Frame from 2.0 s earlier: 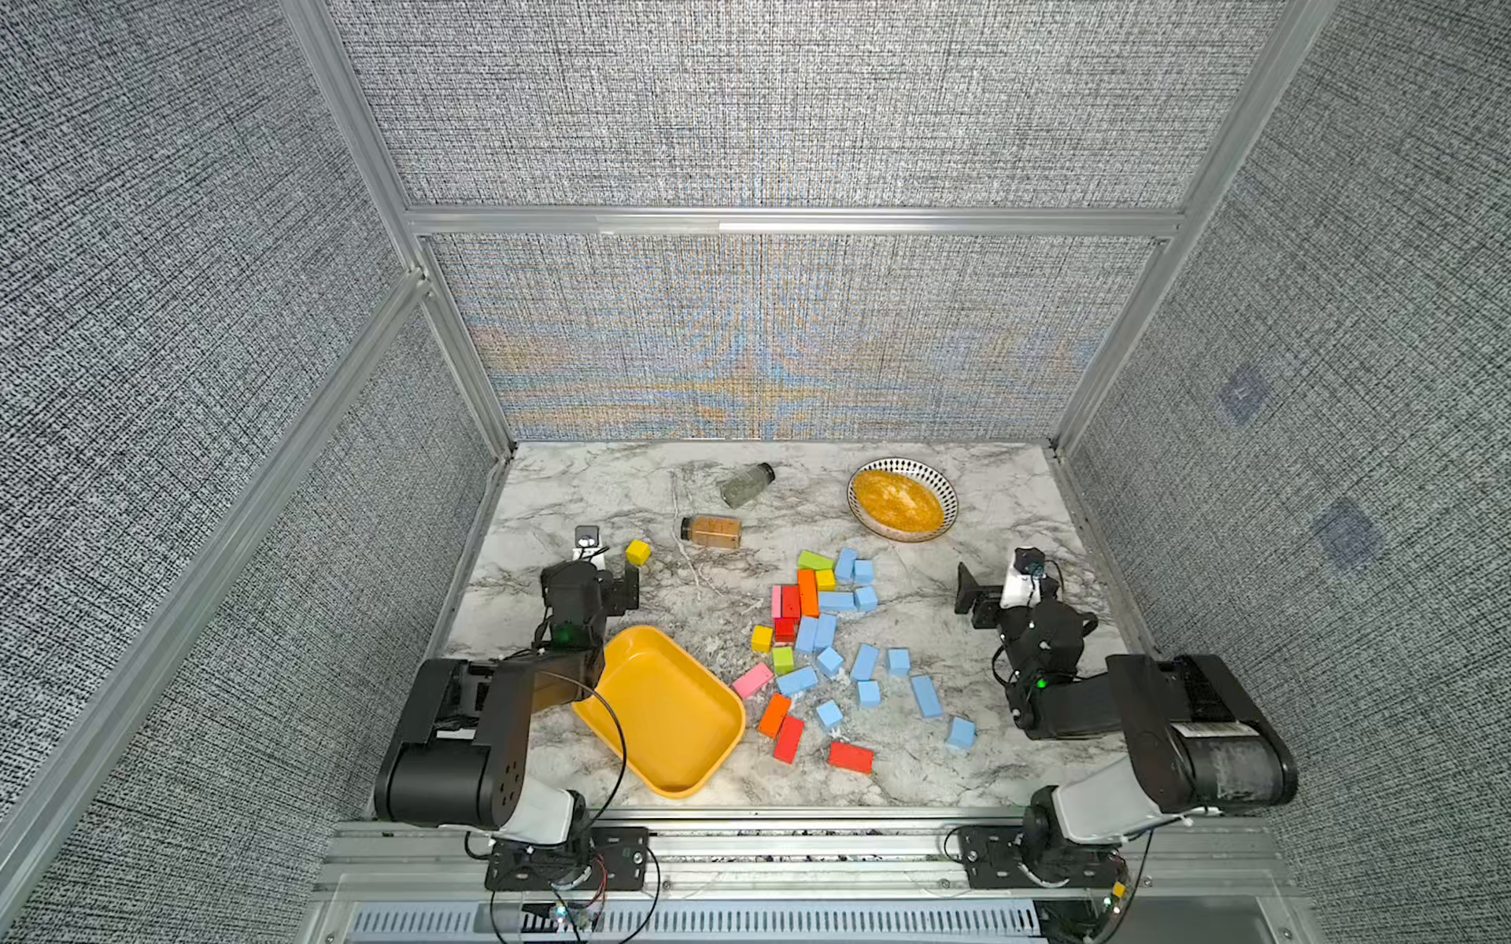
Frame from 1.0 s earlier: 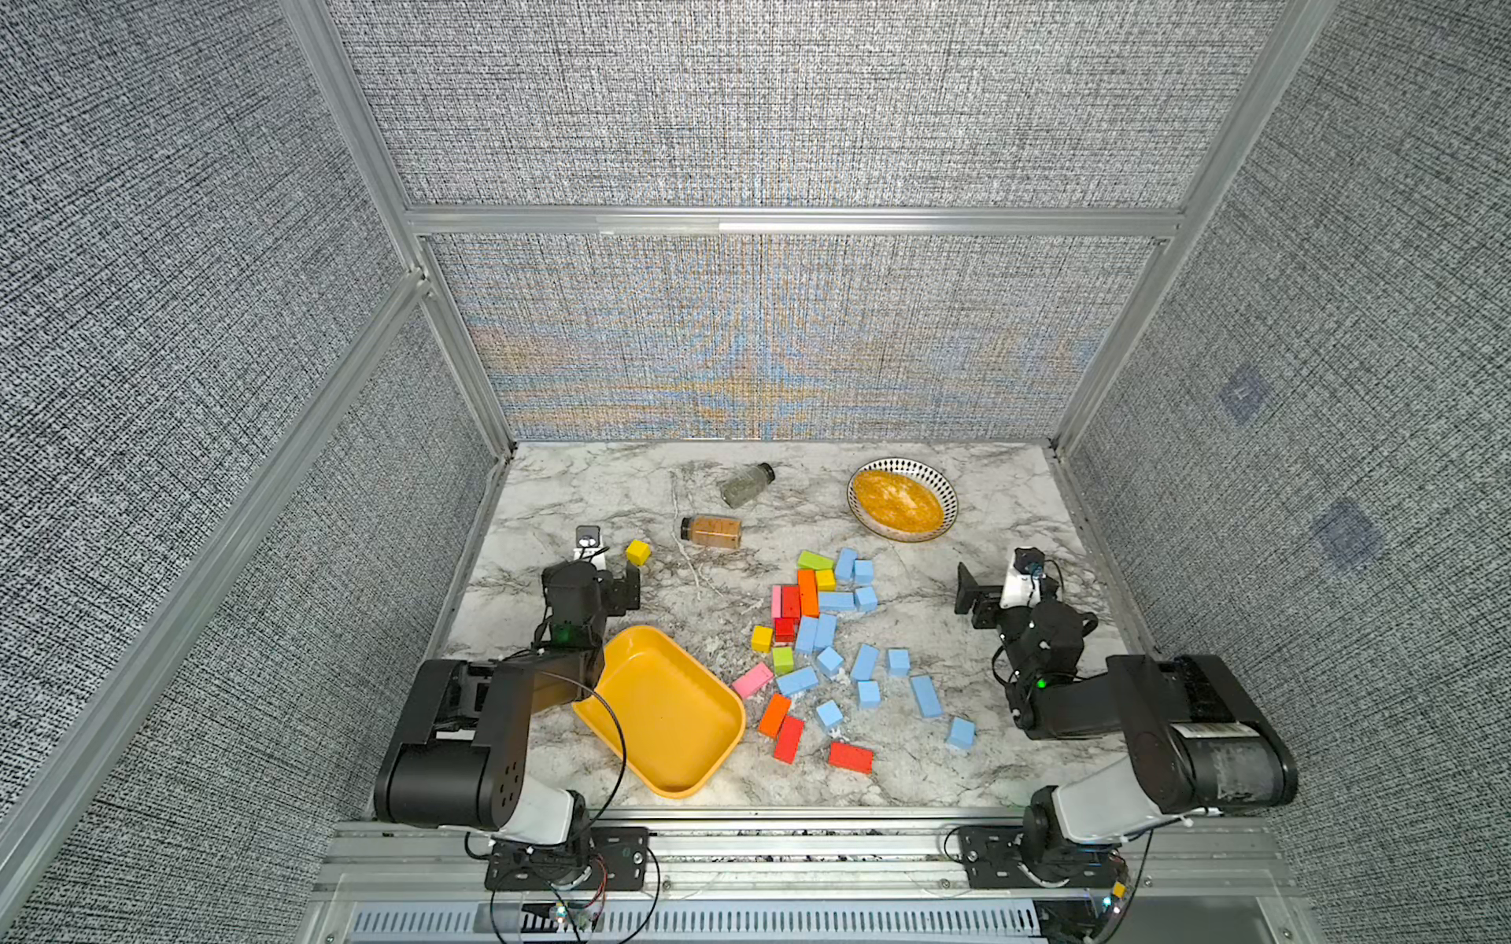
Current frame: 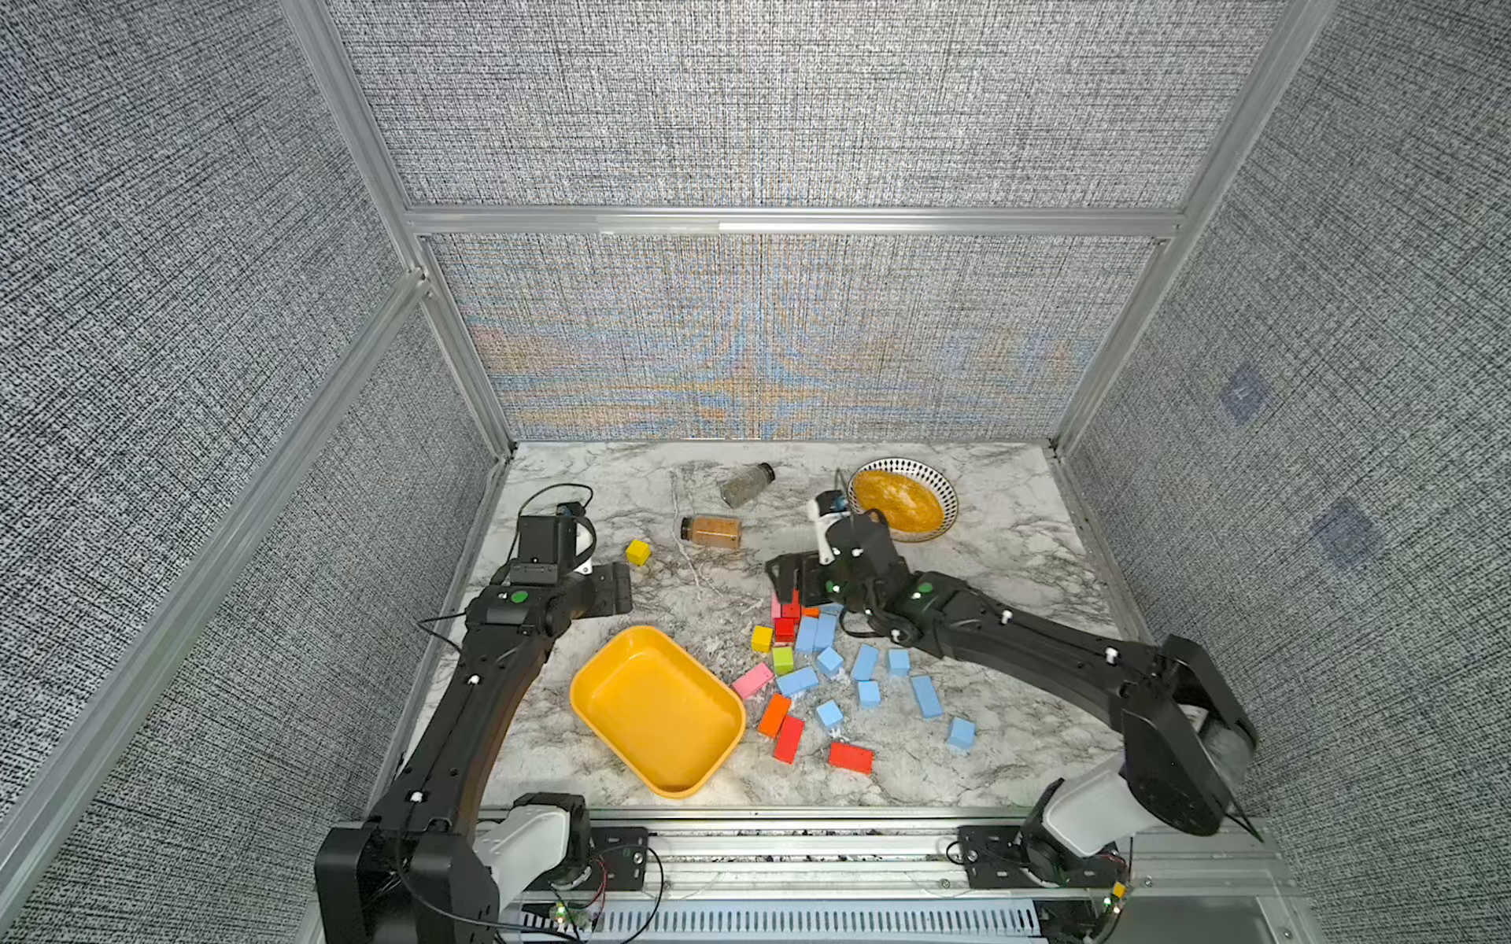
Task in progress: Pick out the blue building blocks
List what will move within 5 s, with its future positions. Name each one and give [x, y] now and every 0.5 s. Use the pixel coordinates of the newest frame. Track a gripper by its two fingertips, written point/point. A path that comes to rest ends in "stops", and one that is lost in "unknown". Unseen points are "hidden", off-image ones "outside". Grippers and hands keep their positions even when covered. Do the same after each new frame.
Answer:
yellow plastic tray: [659, 708] [658, 707] [653, 700] [642, 642] [640, 628] stops
small blue cube: hidden [866, 597] [866, 597] [866, 597] hidden [866, 597] [866, 597] [866, 597] hidden [640, 569] [627, 593]
robot's left gripper: [570, 586]/[625, 582] [592, 623]/[626, 660] [601, 600]/[632, 637] [640, 534]/[670, 568] [635, 511]/[680, 533] [612, 578]/[669, 588] [607, 583]/[664, 591] [607, 588]/[665, 595] [578, 589]/[638, 585] [527, 614]/[580, 582] [545, 632]/[591, 593]
robot's right gripper: [768, 566]/[820, 558] [697, 652]/[730, 634] [704, 706]/[730, 686] [678, 705]/[699, 687] [761, 602]/[783, 595] [855, 583]/[878, 584] [857, 593]/[883, 591] [858, 600]/[876, 599] [807, 550]/[823, 547] [634, 566]/[648, 560] [608, 586]/[623, 581]

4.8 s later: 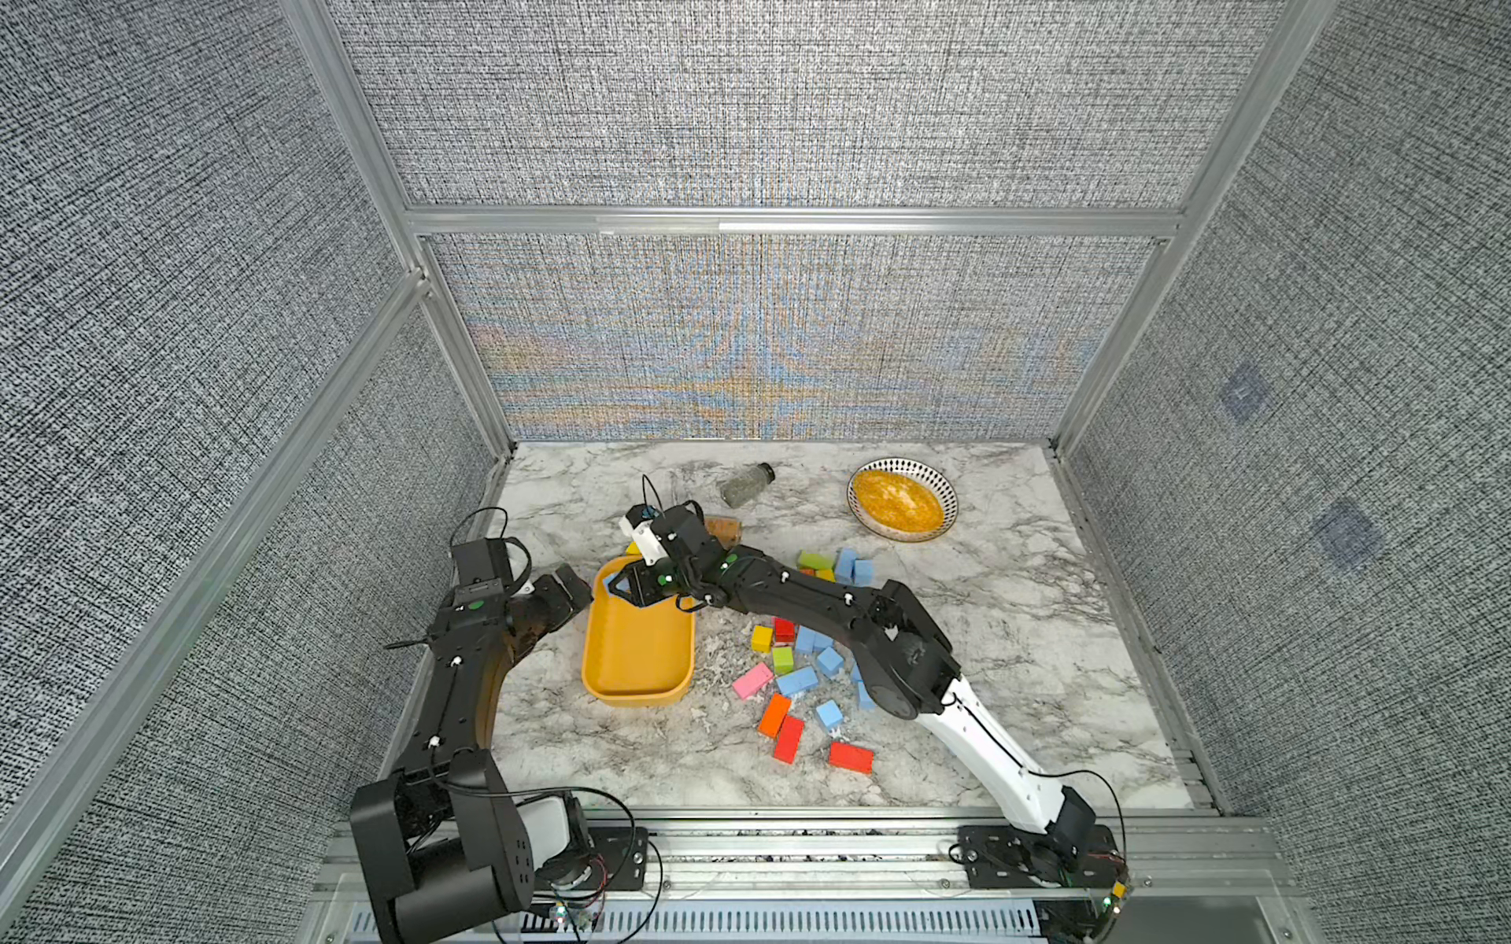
yellow plastic tray: [640, 628] [644, 628] [658, 630] [667, 630] stops
small blue cube: [619, 585] [644, 600] [668, 595] [683, 594] stops
robot's left gripper: [540, 627]/[587, 589] [562, 643]/[602, 603] [599, 613]/[636, 577] [624, 611]/[664, 580] [581, 574]/[635, 560] [578, 582]/[632, 568] [587, 562]/[637, 543] [592, 575]/[640, 553] stops
robot's right gripper: [610, 585]/[623, 580] [618, 557]/[642, 550] [722, 565]/[749, 562] [761, 575]/[790, 574] [779, 573]/[807, 577] [808, 580]/[835, 587] [815, 585]/[846, 592] [840, 559]/[871, 569] [852, 556]/[877, 562] [854, 562]/[881, 570] [855, 566]/[869, 570]

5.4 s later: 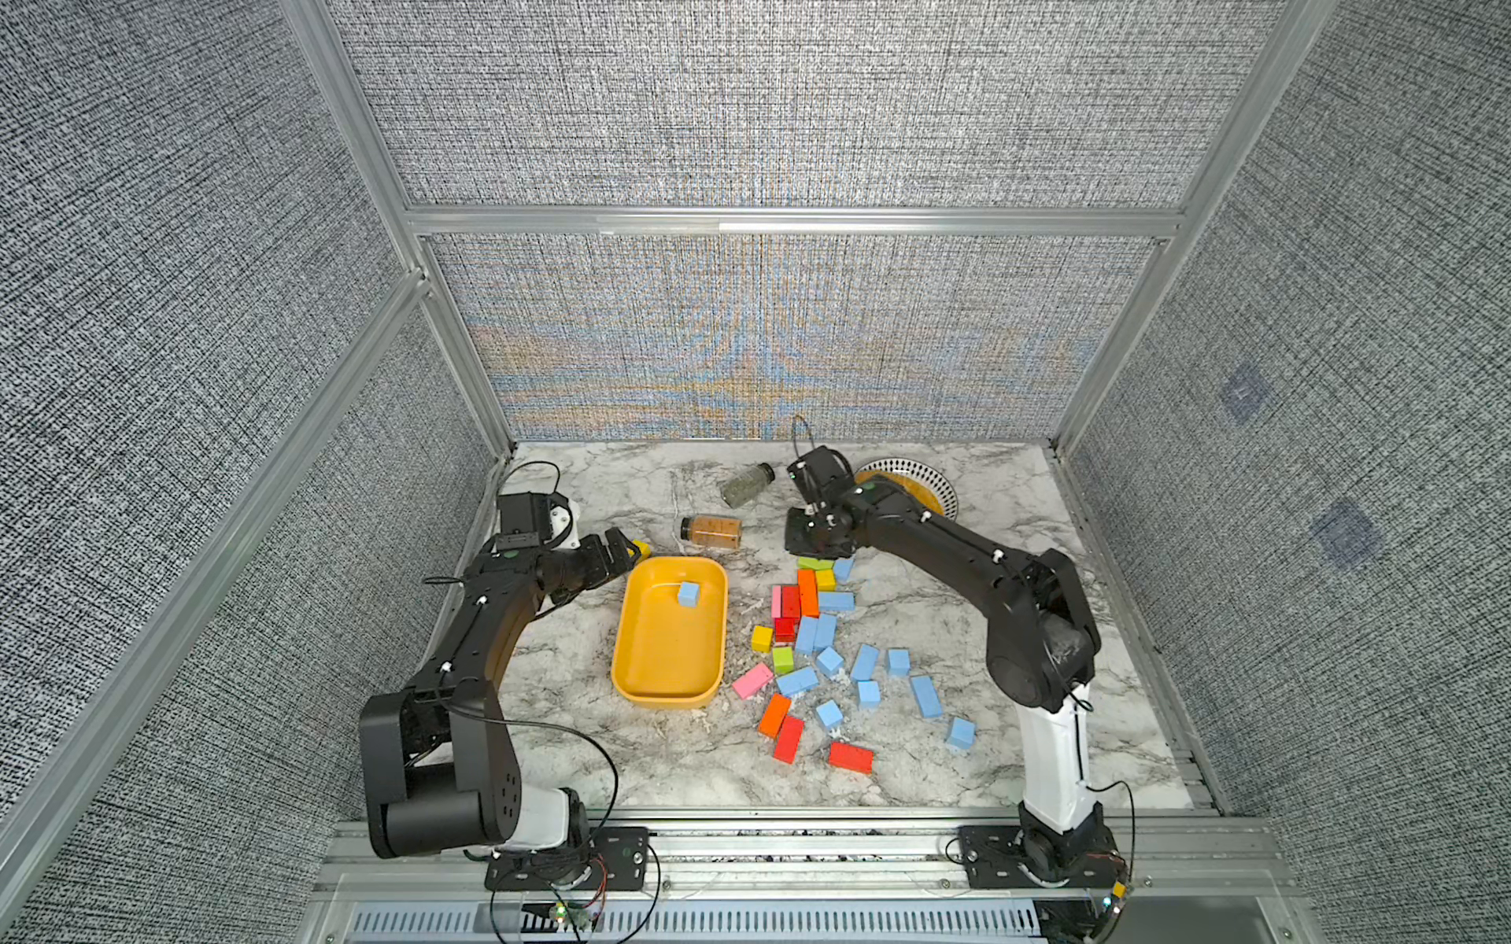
robot's left gripper: [590, 577]/[637, 553] [558, 584]/[607, 555] [560, 586]/[607, 555] [583, 602]/[626, 570] [630, 602]/[673, 574] [638, 599]/[682, 573] [595, 597]/[646, 575] [572, 595]/[621, 569] [568, 579]/[618, 555] [570, 579]/[620, 556] [602, 550]/[646, 540]
robot's right gripper: [792, 543]/[808, 545] [676, 571]/[692, 570] [653, 564]/[668, 561] [665, 560]/[690, 557] [752, 598]/[778, 601] [776, 585]/[803, 590] [824, 573]/[855, 583] [831, 542]/[857, 553] [842, 552]/[857, 557] [843, 569]/[856, 574] [805, 513]/[819, 517]

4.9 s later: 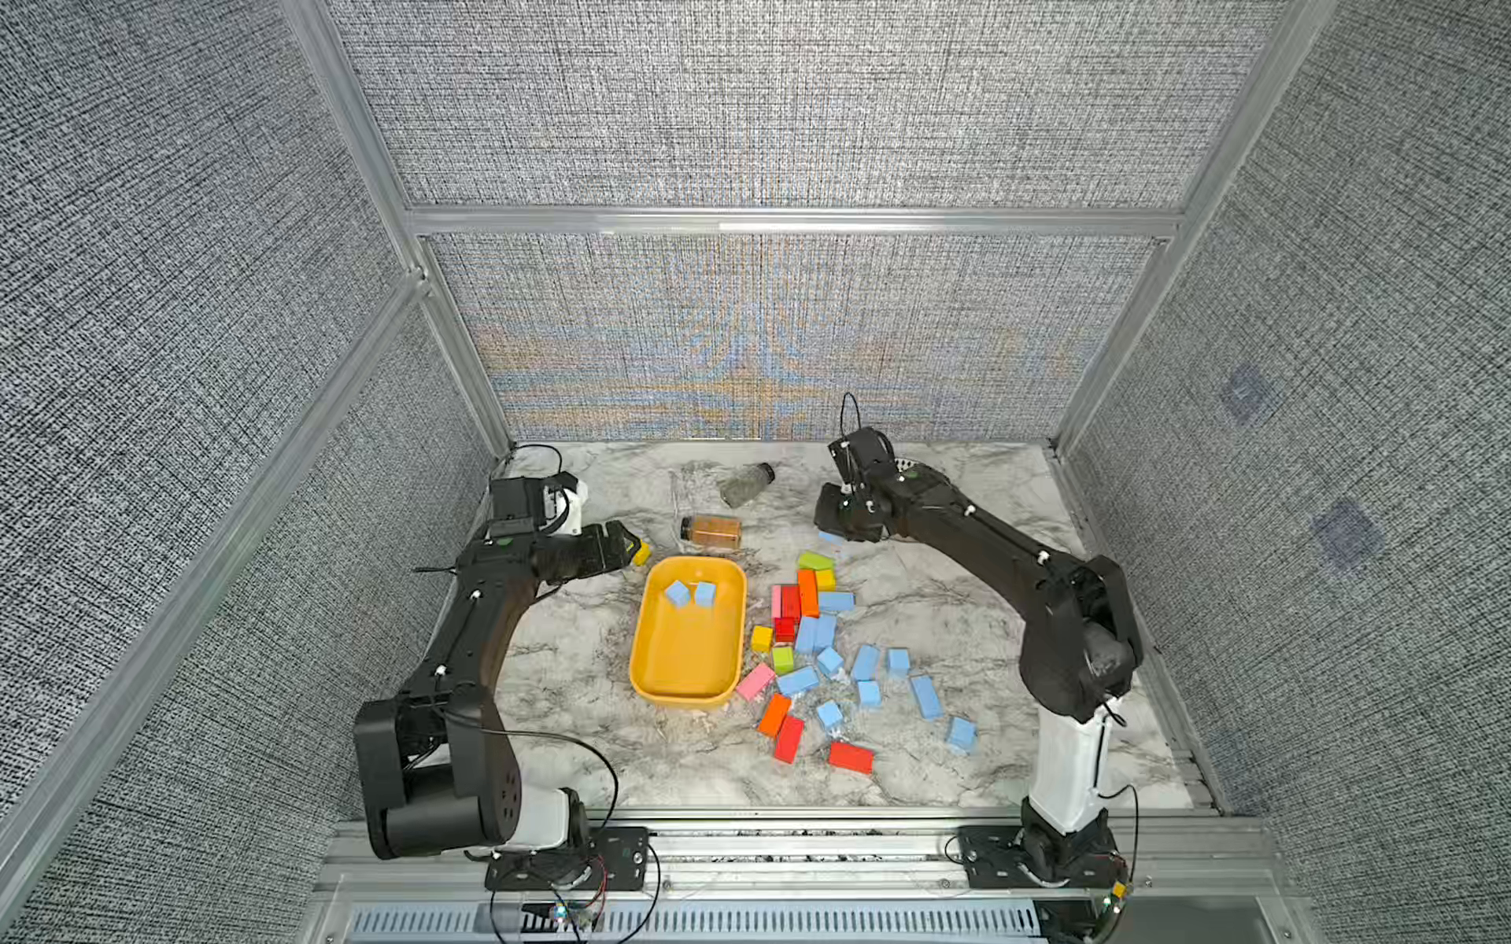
long blue block: hidden [731, 548] [680, 596] [670, 626] [668, 635] [668, 635] [668, 635] hidden hidden hidden [668, 635]
robot's left gripper: [593, 556]/[638, 544] [624, 549]/[670, 544] [581, 589]/[634, 569] [575, 588]/[627, 563] [596, 569]/[642, 557] [713, 564]/[740, 587] [808, 626]/[809, 660] [845, 652]/[827, 679] [838, 658]/[826, 670] [833, 616]/[824, 633] [727, 610]/[723, 628]
robot's right gripper: [820, 519]/[835, 524] [710, 530]/[724, 532] [670, 593]/[684, 598] [653, 611]/[674, 620] [684, 568]/[707, 579] [816, 599]/[836, 613] [879, 651]/[894, 667] [901, 648]/[916, 666] [909, 653]/[924, 671] [888, 640]/[904, 656] [793, 567]/[811, 576]

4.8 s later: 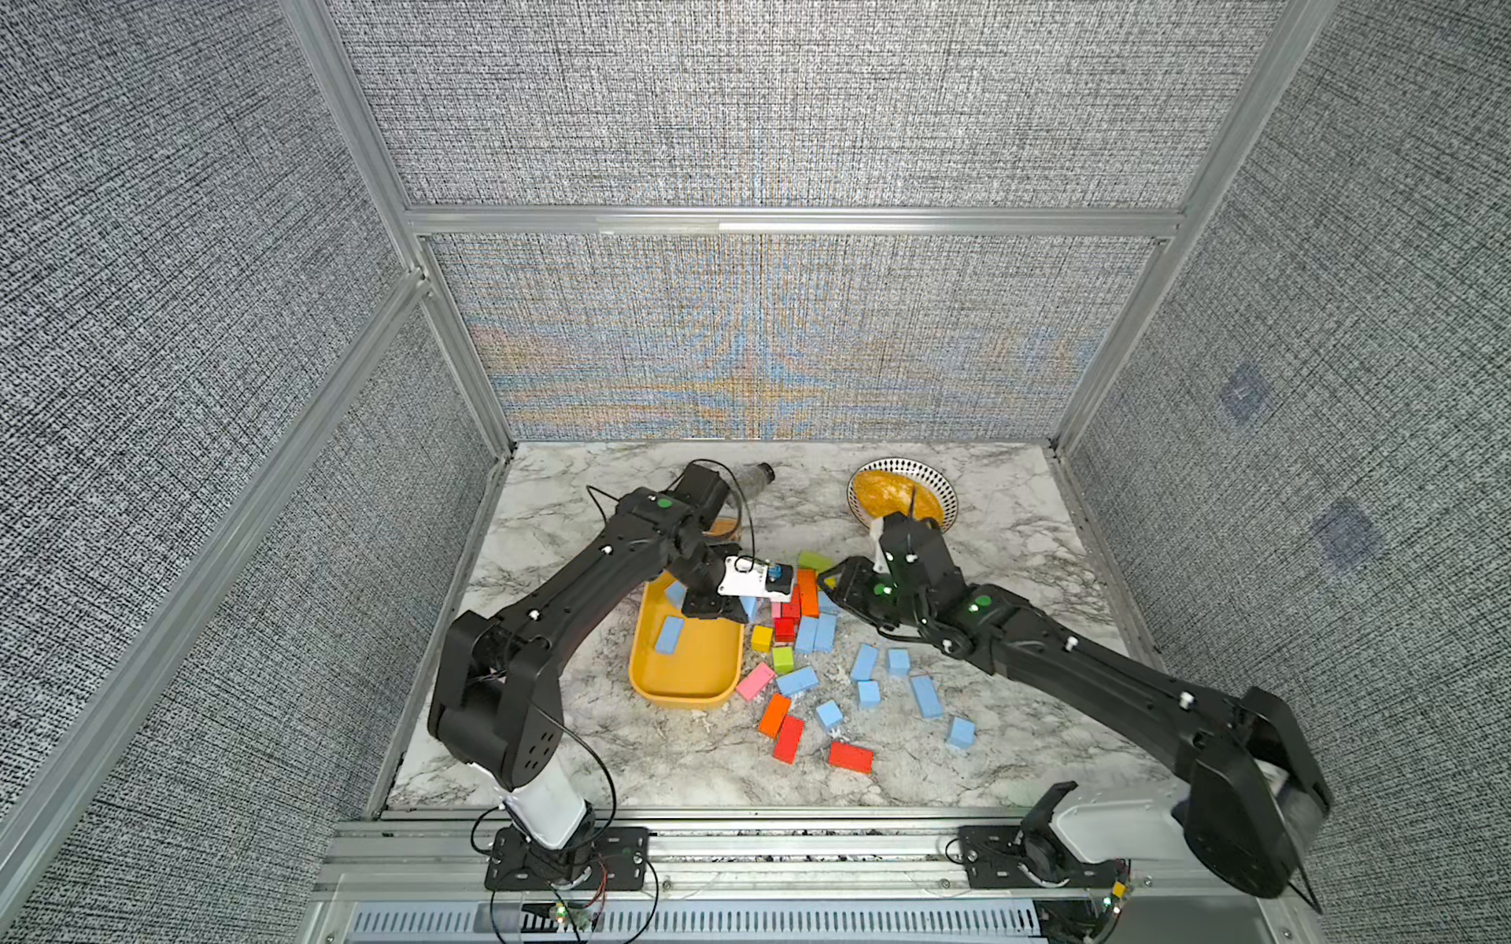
long blue block: [836, 602] [836, 602] [836, 602] [836, 602] [836, 602] [834, 602] [833, 600] hidden [755, 583] [748, 581] [746, 571]
robot's left gripper: [750, 601]/[746, 620] [710, 615]/[708, 632] [690, 582]/[689, 620] [693, 569]/[711, 606] [662, 566]/[698, 593] [649, 562]/[687, 588] [646, 560]/[684, 584] [673, 553]/[704, 585] [726, 559]/[740, 602] [751, 565]/[753, 606] [751, 562]/[752, 582]
robot's right gripper: [819, 578]/[836, 589] [775, 563]/[792, 571] [767, 567]/[785, 574] [804, 562]/[827, 569] [820, 604]/[859, 610] [818, 606]/[856, 612] [824, 601]/[854, 605] [801, 566]/[833, 571] [762, 577]/[781, 578] [747, 587]/[759, 588] [755, 577]/[769, 579]

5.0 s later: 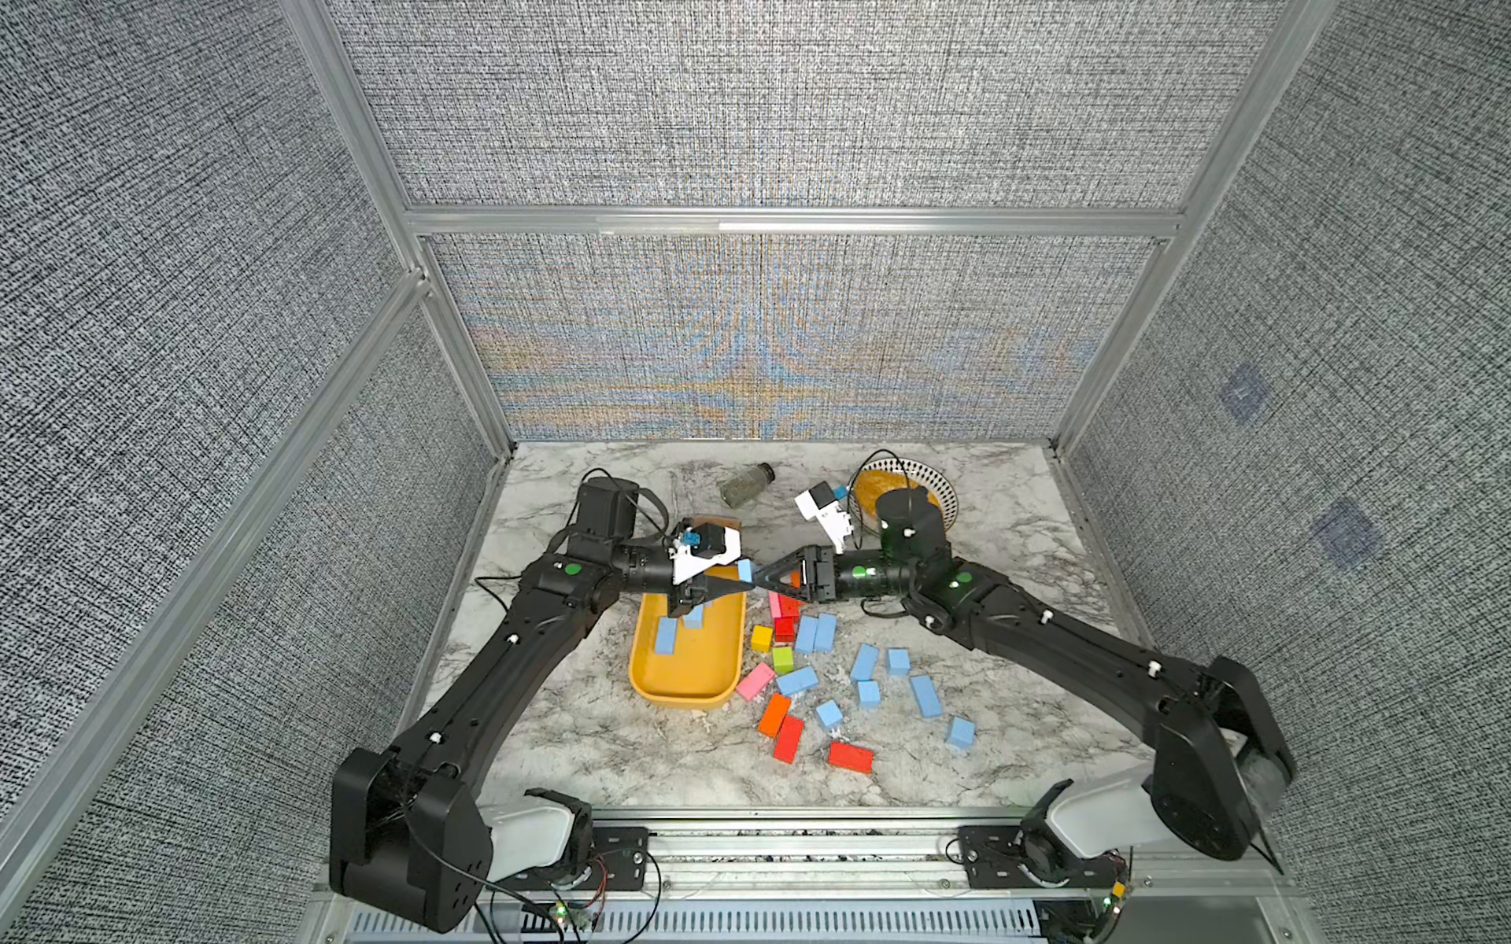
long blue block: [746, 571] [713, 616] [706, 616] [722, 618] stops
robot's left gripper: [751, 562]/[752, 582] [708, 598]/[718, 607] [704, 601]/[718, 604] [701, 586]/[731, 591] [674, 583]/[712, 591] [639, 591]/[682, 596] [634, 591]/[677, 594] [635, 592]/[677, 595] [632, 593]/[675, 595] [632, 594]/[674, 596] [680, 574]/[712, 586]
robot's right gripper: [755, 577]/[769, 579] [798, 587]/[817, 590] [821, 615]/[842, 618] [815, 605]/[839, 610] [814, 614]/[844, 621] [797, 642]/[826, 646] [799, 649]/[831, 650] [821, 633]/[856, 634] [829, 627]/[857, 624] [831, 631]/[846, 629] [794, 575]/[808, 575]

